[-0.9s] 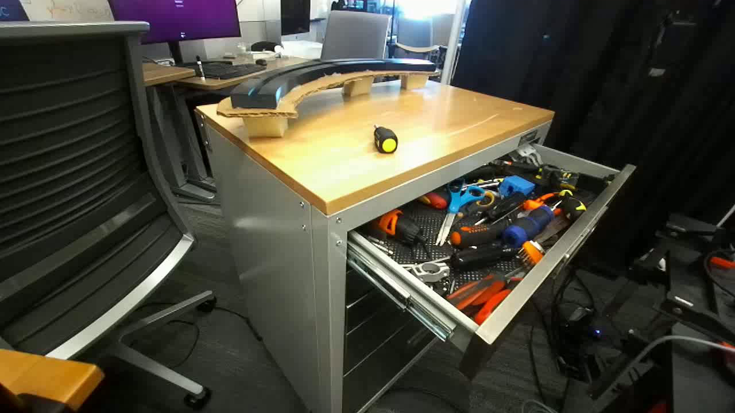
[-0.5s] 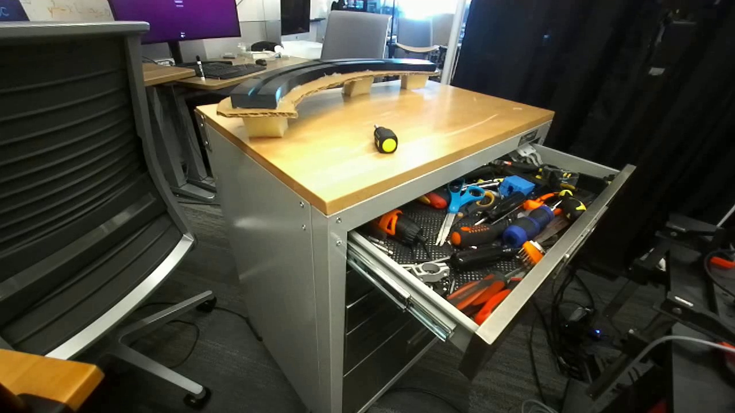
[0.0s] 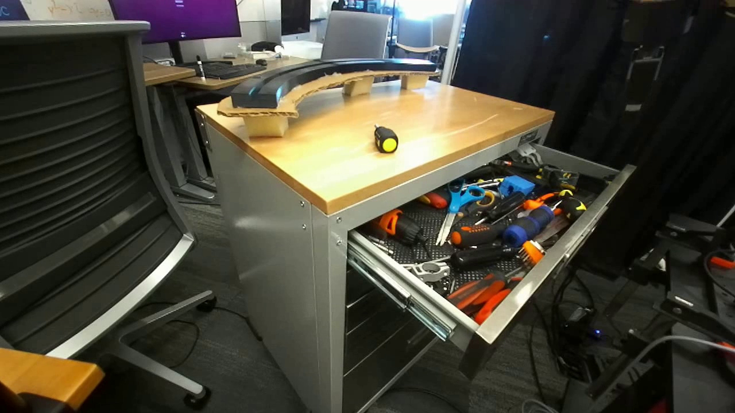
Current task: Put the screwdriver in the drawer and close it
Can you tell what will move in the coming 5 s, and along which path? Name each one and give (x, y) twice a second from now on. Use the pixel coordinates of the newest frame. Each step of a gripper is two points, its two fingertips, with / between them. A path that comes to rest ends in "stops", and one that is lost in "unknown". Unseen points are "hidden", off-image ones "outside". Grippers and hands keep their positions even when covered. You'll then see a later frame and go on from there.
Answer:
black and yellow stubby screwdriver: (385, 139) (385, 139) (385, 139) (385, 139) (385, 139) (393, 140) (417, 142) (452, 150) (488, 171) (484, 195) (475, 202)
gripper: (631, 100)/(627, 123) (587, 112)/(569, 149) (482, 135)/(457, 167) (421, 138)/(391, 167) (396, 120)/(358, 143) (396, 129)/(364, 146) (400, 135)/(385, 145) (457, 142)/(450, 156) (504, 168)/(508, 184) (485, 148)/(503, 177) (538, 139)/(562, 178)

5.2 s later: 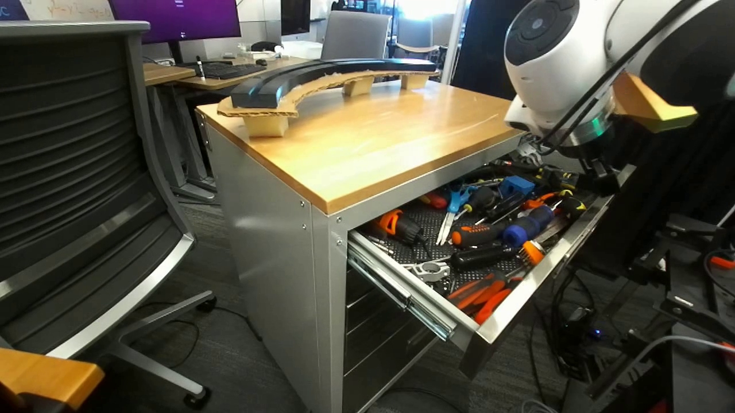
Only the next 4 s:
metal tool drawer with black front: (491, 237) (491, 237) (491, 237) (491, 237) (461, 224) (436, 212) (424, 206) (418, 203) (418, 203)
gripper: (582, 148)/(603, 188) (697, 168)/(708, 203) (706, 193)/(703, 203) (630, 205)/(629, 205) (578, 197)/(577, 197) (531, 184)/(529, 184) (512, 170)/(509, 170) (527, 158)/(512, 161) (580, 147)/(552, 171)

